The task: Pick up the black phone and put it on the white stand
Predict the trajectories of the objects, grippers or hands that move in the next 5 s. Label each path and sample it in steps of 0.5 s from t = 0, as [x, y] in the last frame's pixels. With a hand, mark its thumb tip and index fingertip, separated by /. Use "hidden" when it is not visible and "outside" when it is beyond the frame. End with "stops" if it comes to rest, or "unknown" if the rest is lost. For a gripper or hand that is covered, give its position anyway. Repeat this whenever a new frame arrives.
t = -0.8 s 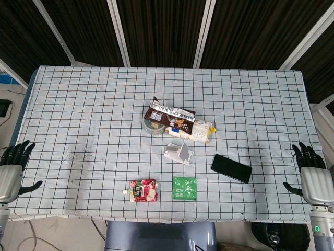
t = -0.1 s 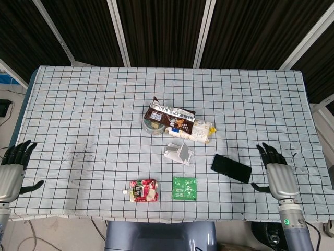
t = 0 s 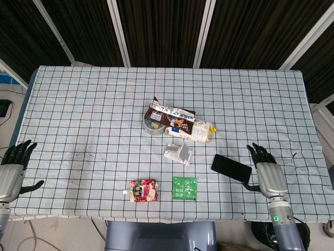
black phone: [231, 168] [231, 168] [231, 168] [231, 168] [231, 168] [231, 168] [231, 169] [233, 171] [234, 171] [229, 159] [218, 149]
right robot hand: [243, 183]/[247, 145] [219, 184]/[222, 153] [222, 181]/[226, 152] [224, 178]/[229, 152] [224, 177]/[229, 154] [224, 176]/[229, 157] [225, 178]/[229, 158] [226, 180]/[230, 160] [227, 179]/[231, 160] [222, 168]/[229, 149] [211, 157]/[220, 138]

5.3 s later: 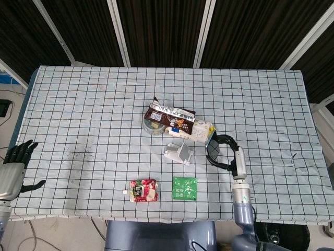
black phone: [212, 148] [202, 150] [193, 150] [188, 148] [186, 148] [187, 147] [186, 147] [185, 148] stops
right robot hand: [207, 156]/[214, 138] [196, 160]/[204, 140] [188, 159]/[196, 140] [183, 157]/[190, 139] [180, 155]/[188, 138] [181, 155]/[188, 138] [181, 156]/[187, 138] [180, 156]/[187, 139] [178, 158]/[186, 140] [178, 159]/[193, 132] [182, 159]/[203, 128]

